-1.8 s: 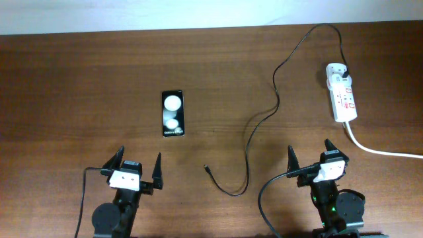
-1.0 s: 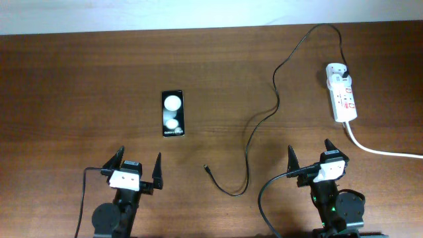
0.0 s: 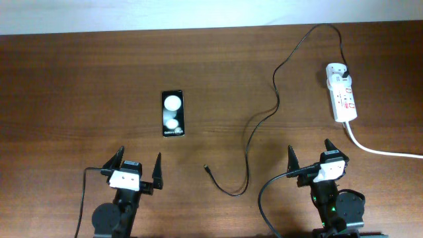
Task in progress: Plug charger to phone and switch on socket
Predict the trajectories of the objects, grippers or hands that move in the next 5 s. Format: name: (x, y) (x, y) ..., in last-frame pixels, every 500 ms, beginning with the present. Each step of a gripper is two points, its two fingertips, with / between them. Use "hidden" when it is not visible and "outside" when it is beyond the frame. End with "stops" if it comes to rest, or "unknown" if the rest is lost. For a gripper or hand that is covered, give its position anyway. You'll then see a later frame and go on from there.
robot's left gripper: (124, 148)/(159, 154) (124, 148)/(159, 154) (124, 148)/(159, 154) (124, 148)/(159, 154) (124, 148)/(159, 154) (124, 148)/(159, 154) (124, 148)/(159, 154) (124, 148)/(159, 154) (124, 148)/(159, 154) (111, 147)/(156, 165) (108, 114)/(153, 133)

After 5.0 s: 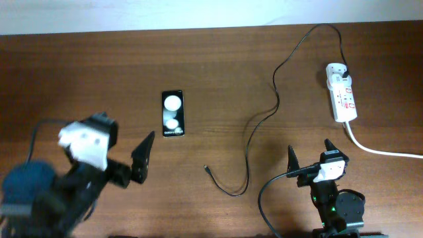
black smartphone: (173, 113) (173, 113) (173, 113) (173, 113) (173, 113) (172, 113) (171, 118) (167, 130) (170, 130) (173, 131) (175, 131)
robot's left gripper: (108, 114)/(153, 133) (145, 103)/(175, 112) (161, 114)/(170, 115) (172, 120)/(172, 120) (163, 116)/(177, 115) (157, 121)/(186, 120) (162, 124)/(184, 123) (159, 139)/(188, 139) (154, 121)/(184, 122) (157, 130)/(186, 129) (166, 129)/(195, 129)

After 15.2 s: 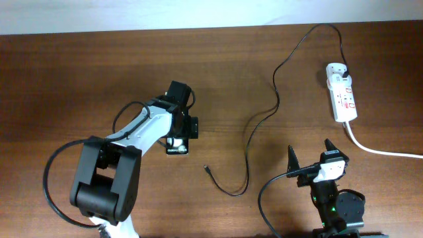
robot's left gripper: (164, 133)/(193, 132) (164, 133)/(193, 132) (164, 133)/(193, 132) (164, 133)/(193, 132) (167, 134)/(193, 134) (166, 132)/(194, 131) (165, 132)/(194, 131) (165, 132)/(194, 130) (164, 139)/(193, 138) (164, 139)/(192, 135) (165, 143)/(191, 141)

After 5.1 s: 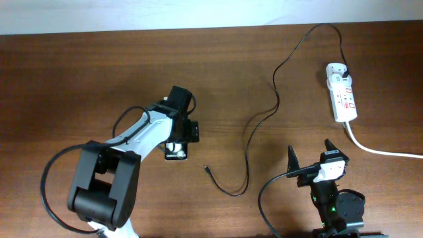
black smartphone: (176, 137) (176, 132) (176, 127) (176, 124) (176, 125) (184, 124) (196, 121) (198, 114) (196, 108) (193, 95) (190, 83)
robot's left gripper: (164, 139)/(193, 137) (168, 138)/(189, 136) (166, 128)/(187, 126) (166, 126)/(188, 123) (166, 126)/(188, 124) (171, 125)/(192, 123) (186, 121)/(205, 118) (188, 115)/(205, 110) (190, 115)/(208, 109) (198, 82)/(199, 84) (198, 83)/(198, 83)
robot's right gripper: (290, 147)/(325, 141) (290, 147)/(325, 141) (290, 147)/(325, 141) (289, 147)/(323, 140) (282, 151)/(313, 141) (288, 132)/(321, 125) (232, 125)/(247, 127) (198, 120)/(209, 122) (199, 122)/(199, 122) (197, 100)/(197, 100) (195, 97)/(195, 97)

